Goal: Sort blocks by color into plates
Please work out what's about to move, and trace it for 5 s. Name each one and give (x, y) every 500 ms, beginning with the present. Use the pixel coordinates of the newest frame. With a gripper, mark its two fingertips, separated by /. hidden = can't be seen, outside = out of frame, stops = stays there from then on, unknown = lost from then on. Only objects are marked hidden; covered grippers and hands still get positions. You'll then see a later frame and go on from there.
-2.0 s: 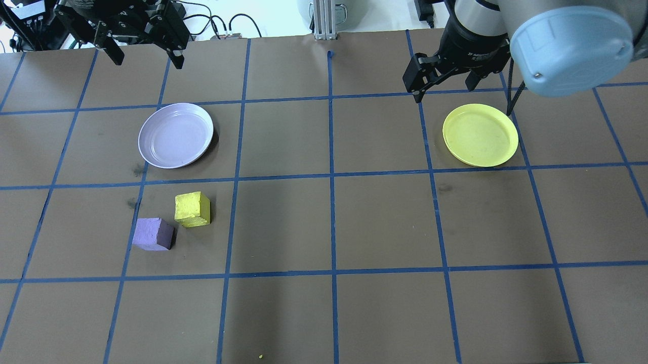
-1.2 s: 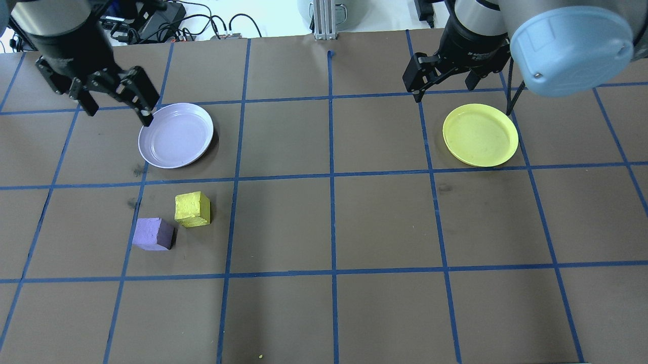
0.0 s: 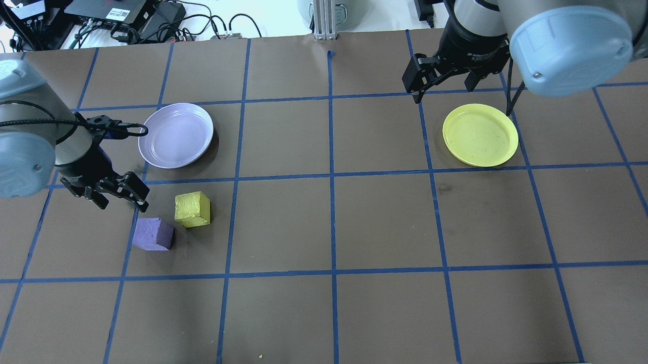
purple block: (153, 234) (153, 234) (153, 234) (152, 233) (117, 206) (126, 154) (151, 136) (157, 135) (161, 139) stops
robot's left gripper: (105, 206)/(142, 209) (127, 222)/(162, 224) (147, 245)/(153, 246) (148, 245)/(148, 245) (111, 220)/(111, 220) (120, 161)/(120, 161) (139, 142)/(152, 143) (136, 137)/(166, 139) (135, 130)/(168, 133) (139, 134)/(175, 130) (154, 174)/(191, 166)

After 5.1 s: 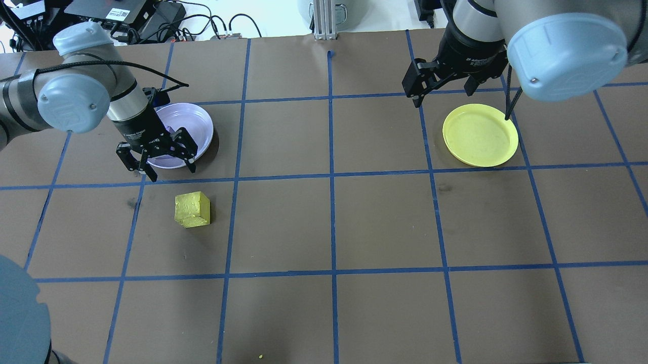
yellow block: (192, 209) (192, 209) (192, 209) (193, 209) (228, 200) (298, 198) (341, 207) (361, 212) (364, 208) stops
robot's left gripper: (156, 178)/(192, 170) (165, 197)/(200, 190) (186, 209)/(198, 207) (190, 207)/(193, 206) (223, 197)/(226, 197) (300, 193)/(303, 192) (344, 206)/(346, 205) (341, 214)/(380, 201) (344, 208)/(382, 196) (304, 175)/(343, 167) (175, 140)/(215, 143)

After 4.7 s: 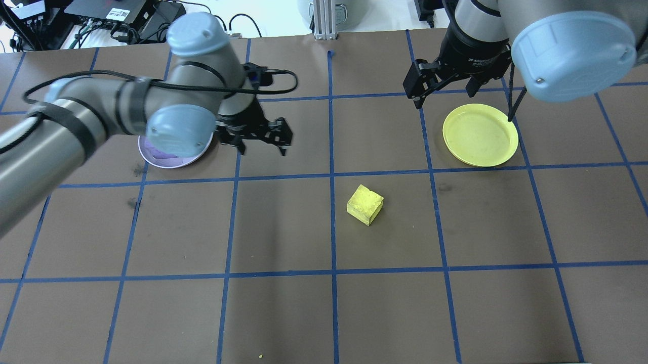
yellow block: (364, 204) (364, 204) (364, 204) (364, 204) (364, 204) (364, 204) (364, 204) (366, 203) (373, 175) (412, 128) (464, 111)
robot's left gripper: (254, 154)/(292, 154) (137, 122)/(181, 124) (120, 73)/(175, 73) (136, 71)/(190, 71) (153, 69)/(205, 72) (173, 36)/(223, 42) (128, 62)/(187, 67) (110, 92)/(172, 97) stops
robot's right gripper: (418, 105)/(467, 94) (412, 116)/(460, 105) (356, 161)/(397, 142) (346, 200)/(379, 178) (346, 210)/(377, 188) (346, 213)/(376, 191) (354, 215)/(367, 205) (363, 209)/(363, 209) (365, 182)/(365, 182) (408, 120)/(408, 120) (472, 106)/(472, 106)

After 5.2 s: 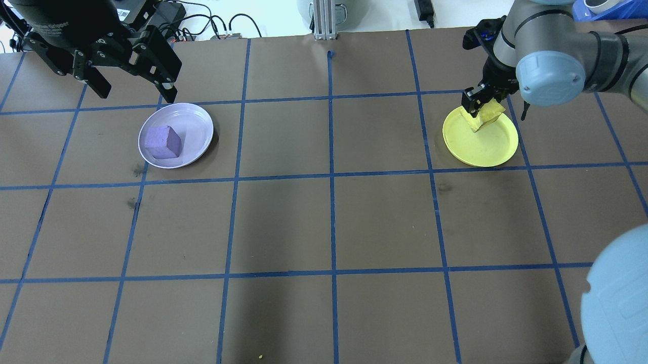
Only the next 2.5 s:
yellow block: (483, 113) (481, 124) (480, 126) (471, 128) stops
robot's left gripper: (108, 93)/(170, 98) (109, 93)/(171, 97) (109, 93)/(171, 97) (108, 92)/(170, 97) (114, 89)/(174, 94) (135, 83)/(189, 87)
robot's right gripper: (481, 112)/(481, 112) (468, 129)/(490, 120) (468, 127)/(500, 115) (477, 104)/(514, 94) (478, 82)/(526, 79) (442, 86)/(495, 81)

